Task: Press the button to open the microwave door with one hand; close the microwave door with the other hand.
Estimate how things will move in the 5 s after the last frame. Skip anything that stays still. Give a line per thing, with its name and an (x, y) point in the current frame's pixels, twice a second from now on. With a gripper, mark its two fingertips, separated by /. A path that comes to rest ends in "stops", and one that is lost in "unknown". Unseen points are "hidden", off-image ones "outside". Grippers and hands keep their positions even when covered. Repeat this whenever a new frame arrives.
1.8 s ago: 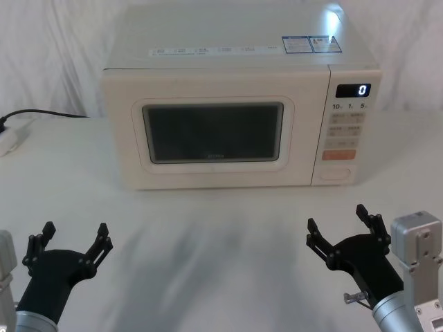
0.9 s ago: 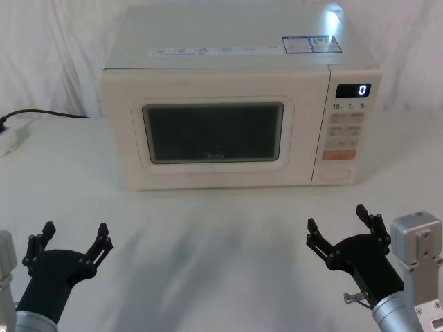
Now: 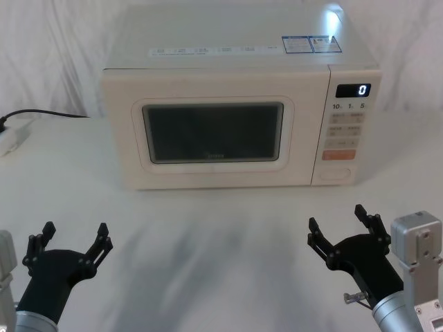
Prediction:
right gripper: (312, 219)/(358, 205) (322, 216)/(348, 208) (331, 215)/(342, 212) (335, 215)/(341, 214) (336, 215)/(342, 213) (338, 206)/(344, 205) (338, 196)/(344, 195) (337, 187)/(343, 187) (335, 186)/(340, 186) (337, 178)/(342, 178) (335, 172)/(340, 172)

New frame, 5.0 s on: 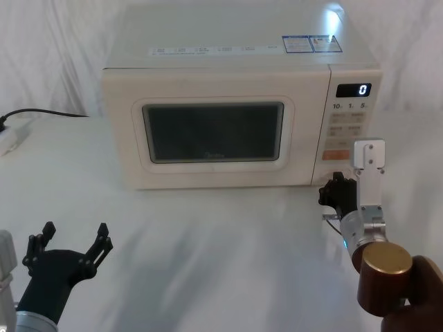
white microwave door: (217, 128) (217, 128) (217, 128) (217, 128) (217, 128) (209, 142) (196, 167) (183, 191) (178, 201) stops
right gripper: (335, 172)/(340, 172) (335, 172)/(340, 172) (335, 171)/(340, 171) (334, 170)/(339, 170) (333, 169)/(338, 169) (333, 168)/(338, 167) (334, 166)/(339, 165) (336, 164)/(340, 162) (336, 167)/(340, 165) (334, 172)/(339, 171) (333, 177)/(338, 177)

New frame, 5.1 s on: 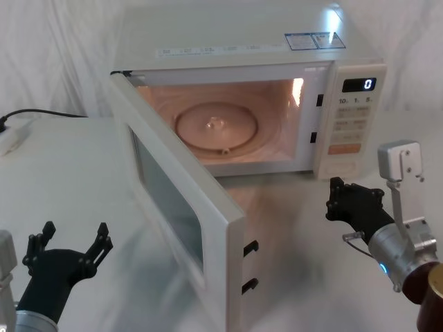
left gripper: (51, 223)/(103, 224) (51, 224)/(103, 225) (51, 223)/(103, 224) (51, 223)/(103, 224) (51, 223)/(103, 224) (46, 216)/(99, 217) (53, 207)/(92, 209) (65, 202)/(86, 204) (86, 204)/(92, 206) (123, 191)/(128, 194) (163, 177)/(168, 182)
right gripper: (333, 178)/(338, 178) (342, 180)/(347, 179) (344, 180)/(351, 178) (338, 180)/(353, 177) (329, 181)/(361, 174) (323, 184)/(367, 172) stops

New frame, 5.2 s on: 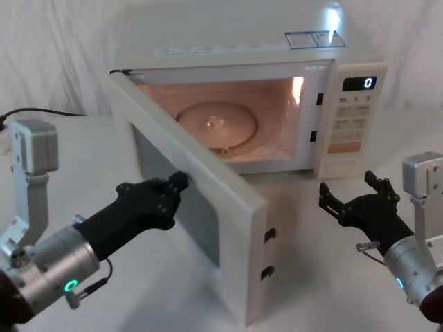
white microwave door: (188, 194) (202, 185) (212, 176) (219, 169) (220, 168) (220, 168) (221, 166) (225, 154) (226, 143) (226, 135) (225, 130)
left gripper: (181, 172)/(185, 176) (202, 157)/(206, 160) (213, 142)/(217, 145) (220, 134)/(225, 137) (219, 130)/(224, 132) (216, 128)/(221, 131) (217, 126)/(222, 129) (229, 117)/(234, 119) (237, 106)/(242, 108) (235, 97)/(240, 99) (232, 93)/(237, 95)
right gripper: (323, 183)/(368, 172) (323, 184)/(368, 172) (323, 184)/(368, 172) (323, 184)/(368, 172) (329, 177)/(375, 165) (351, 174)/(398, 164) (375, 176)/(423, 169) stops

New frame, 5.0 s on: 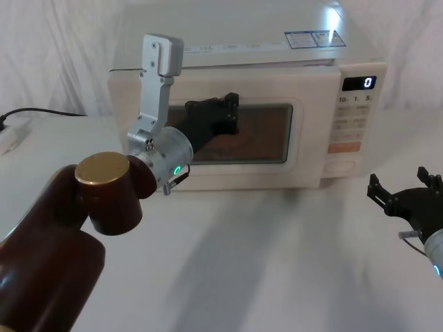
left gripper: (232, 93)/(237, 95) (232, 90)/(237, 91) (229, 89)/(234, 90) (226, 89)/(231, 90) (217, 92)/(223, 93) (184, 110)/(196, 113) (124, 143)/(158, 150) (67, 178)/(116, 181) (36, 199)/(89, 199) (31, 203)/(84, 203) (32, 203)/(85, 203)

